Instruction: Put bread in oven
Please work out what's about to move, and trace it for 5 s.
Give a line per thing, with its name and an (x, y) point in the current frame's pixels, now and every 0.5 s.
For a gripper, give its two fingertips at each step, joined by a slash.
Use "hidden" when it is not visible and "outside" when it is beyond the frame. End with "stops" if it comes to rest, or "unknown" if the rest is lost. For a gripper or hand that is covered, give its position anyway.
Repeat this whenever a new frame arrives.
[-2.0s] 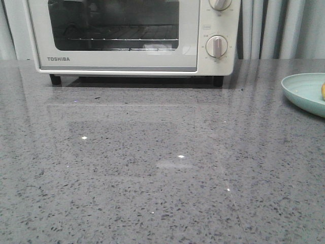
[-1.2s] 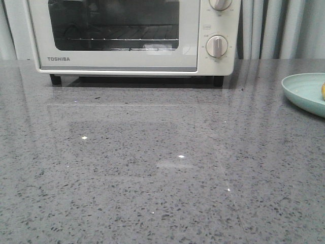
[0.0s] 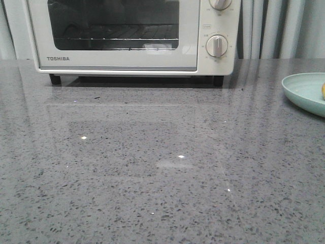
oven door with glass window: (115, 35) (115, 35) (115, 35) (115, 35) (115, 35) (115, 35) (115, 35) (111, 53) (105, 84) (104, 90) (104, 90)

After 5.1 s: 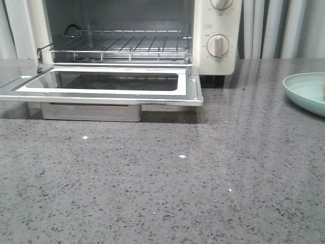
golden croissant bread: (323, 91) (323, 91) (323, 82) (302, 27) (238, 12) (198, 16) (165, 23) (135, 29) (125, 18) (122, 13) (130, 34)
black robot gripper: outside outside outside (289, 1)/(307, 1) outside outside outside (130, 24)/(144, 20) (119, 12)/(135, 9) (112, 10)/(132, 7) (109, 9)/(147, 1)

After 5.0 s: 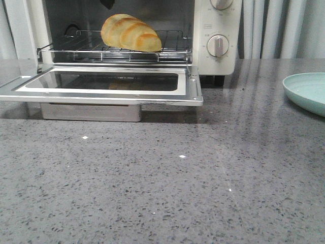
black robot gripper: (109, 9)/(147, 1) (101, 10)/(142, 1) outside outside outside outside outside outside outside outside outside

